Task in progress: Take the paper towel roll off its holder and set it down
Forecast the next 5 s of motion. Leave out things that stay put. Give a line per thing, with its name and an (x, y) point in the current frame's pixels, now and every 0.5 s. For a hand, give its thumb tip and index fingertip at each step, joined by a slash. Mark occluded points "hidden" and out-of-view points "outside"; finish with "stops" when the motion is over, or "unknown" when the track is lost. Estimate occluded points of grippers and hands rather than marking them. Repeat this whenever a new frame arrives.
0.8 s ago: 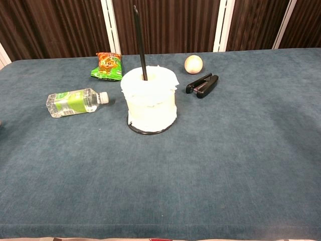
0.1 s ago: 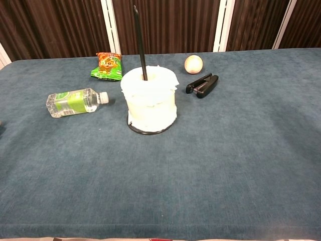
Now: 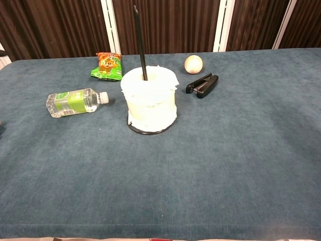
white paper towel roll: (150, 98) (150, 98) (150, 98) (150, 98) (165, 98) (176, 97) (179, 98) (172, 67) hidden (31, 11) (36, 61)
black wire paper towel holder: (146, 84) (146, 84) (146, 84) (146, 84) (161, 83) (172, 83) (177, 84) (174, 86) (171, 83) stops
five-fingered robot hand: (0, 98)/(8, 53) (63, 96)/(75, 53) (97, 103)/(111, 61) (123, 113)/(136, 72) (150, 107)/(158, 68) (168, 101)/(170, 68) (171, 94)/(171, 74) (159, 56)/(161, 41) outside outside outside

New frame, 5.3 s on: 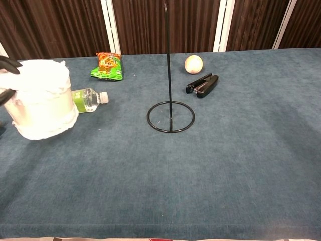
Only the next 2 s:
white paper towel roll: (39, 99) (41, 120) (37, 123) stops
five-fingered robot hand: (15, 91)/(20, 73) (26, 113)/(30, 91) (18, 129)/(22, 83) outside outside

